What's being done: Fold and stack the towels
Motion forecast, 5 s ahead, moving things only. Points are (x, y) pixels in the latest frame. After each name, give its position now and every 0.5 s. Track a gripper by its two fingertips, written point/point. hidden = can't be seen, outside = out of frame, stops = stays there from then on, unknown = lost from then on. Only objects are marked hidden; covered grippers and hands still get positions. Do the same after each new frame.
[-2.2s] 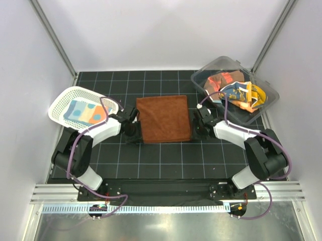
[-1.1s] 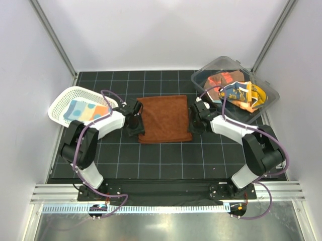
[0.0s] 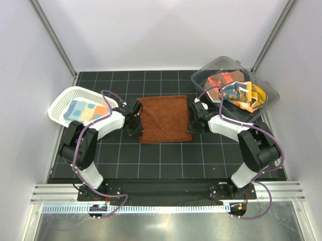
brown towel: (165, 119) (165, 119) (165, 122) (165, 126) stops
robot's left gripper: (141, 135)/(141, 135) (142, 130)/(142, 130) (139, 145)/(139, 145) (140, 140)/(140, 140) (138, 148)/(138, 148) (131, 124)/(140, 122) (135, 104)/(143, 105) (137, 105)/(144, 106) (141, 103)/(143, 103) (138, 104)/(144, 106) (136, 103)/(143, 106)
robot's right gripper: (189, 132)/(189, 132) (189, 128)/(189, 128) (194, 141)/(194, 141) (194, 134)/(194, 134) (195, 146)/(197, 146) (190, 131)/(199, 132) (183, 107)/(192, 104) (184, 108)/(191, 104) stops

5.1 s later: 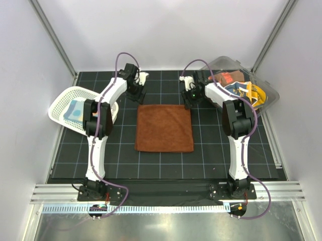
robot's left gripper: (136, 101)/(143, 104) (137, 104)/(143, 107) (141, 104)/(141, 104) (139, 101)/(139, 101) (138, 98)/(138, 98) (136, 108)/(136, 108) (134, 120)/(134, 120) (133, 131)/(133, 131) (133, 136)/(133, 136) (133, 137)/(133, 137) (126, 137)/(131, 138)
robot's right gripper: (185, 109)/(190, 106) (185, 108)/(190, 106) (188, 106)/(188, 106) (189, 105)/(189, 105) (191, 102)/(191, 102) (192, 111)/(192, 111) (193, 124)/(193, 124) (192, 133)/(192, 133) (192, 137)/(192, 137) (192, 138)/(193, 138) (195, 140)/(201, 140)

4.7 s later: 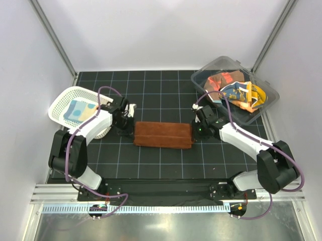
brown towel: (164, 135) (164, 135) (164, 136) (164, 136) (164, 136) (164, 136) (161, 136) (139, 134) (114, 130) (104, 123) (95, 117)
robot's left gripper: (132, 138)/(134, 138) (133, 127)/(139, 126) (135, 142)/(141, 141) (132, 134)/(140, 132) (131, 132)/(138, 130) (134, 136)/(143, 134) (141, 136)/(141, 136) (119, 125)/(120, 125) (91, 113)/(91, 113) (82, 105)/(82, 105) (72, 101)/(73, 101)
robot's right gripper: (192, 140)/(195, 139) (189, 133)/(196, 133) (189, 146)/(195, 146) (186, 137)/(192, 138) (189, 146)/(196, 148) (187, 136)/(194, 138) (188, 137)/(195, 138) (188, 137)/(195, 137) (187, 136)/(194, 136) stops

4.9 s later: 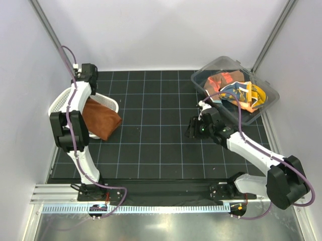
brown towel: (96, 117) (89, 115) (86, 114) stops
yellow and blue tiger towel: (243, 94) (243, 94) (243, 94) (243, 94) (243, 94) (243, 93) (221, 84) (193, 127) (190, 135) (189, 136) (188, 136)
robot's left gripper: (73, 101)/(73, 101) (72, 105)/(72, 105) (59, 100)/(72, 99) (104, 91)/(123, 89) (131, 112)/(147, 111) (130, 111)/(146, 109) (119, 88)/(133, 83) (118, 111)/(132, 107) (147, 130)/(160, 130) (180, 123)/(188, 128) (187, 130)/(191, 134)
robot's right gripper: (186, 134)/(194, 134) (186, 131)/(194, 131) (186, 131)/(195, 130) (206, 82)/(222, 87) (229, 89)/(240, 97) (237, 96)/(238, 96) (225, 70)/(225, 70) (186, 137)/(187, 137) (185, 143)/(194, 143) (195, 139)/(203, 140) (196, 138)/(204, 139)

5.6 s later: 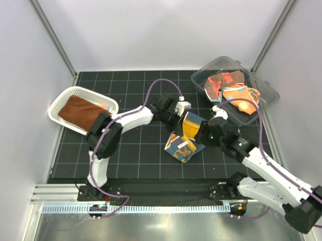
yellow and blue tiger towel: (187, 137) (186, 137) (184, 137) (183, 137) (182, 136) (182, 135) (180, 132) (179, 128) (175, 121) (173, 117) (175, 125)
robot's left gripper: (183, 135)/(183, 135) (152, 131)/(152, 131) (139, 137)/(139, 137) (137, 138)/(137, 138) (136, 138)/(136, 138) (142, 122)/(142, 122) (150, 88)/(150, 88) (142, 89)/(142, 89) (145, 79)/(145, 79) (145, 74)/(145, 74) (154, 102)/(154, 102)
robot's right gripper: (195, 137)/(203, 138) (176, 133)/(184, 133) (168, 127)/(176, 126) (168, 126)/(175, 124) (170, 130)/(174, 129) (179, 114)/(180, 114) (209, 92)/(210, 92) (198, 84)/(198, 84) (183, 84)/(184, 84) (183, 72)/(183, 72) (191, 97)/(191, 97)

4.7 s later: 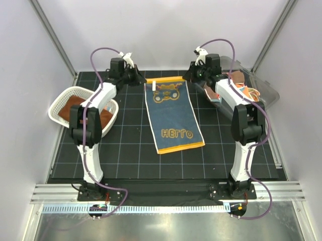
yellow and blue tiger towel: (173, 116) (176, 127) (178, 129) (179, 132) (180, 132) (179, 132) (176, 133) (173, 134) (173, 132) (170, 134) (166, 137)
robot's left gripper: (146, 81)/(146, 81) (156, 110)/(156, 110) (156, 126)/(156, 126) (160, 140)/(160, 140) (154, 143)/(162, 146) (149, 131)/(158, 132) (144, 124)/(149, 123) (154, 115)/(157, 115) (154, 113)/(158, 113) (148, 115)/(153, 115) (143, 105)/(151, 107)
robot's right gripper: (184, 77)/(185, 77) (193, 103)/(194, 103) (197, 125)/(198, 125) (200, 134)/(201, 134) (203, 134)/(209, 135) (201, 136)/(206, 138) (189, 149)/(194, 151) (190, 129)/(195, 130) (190, 121)/(195, 121) (182, 125)/(187, 125) (183, 112)/(191, 111)

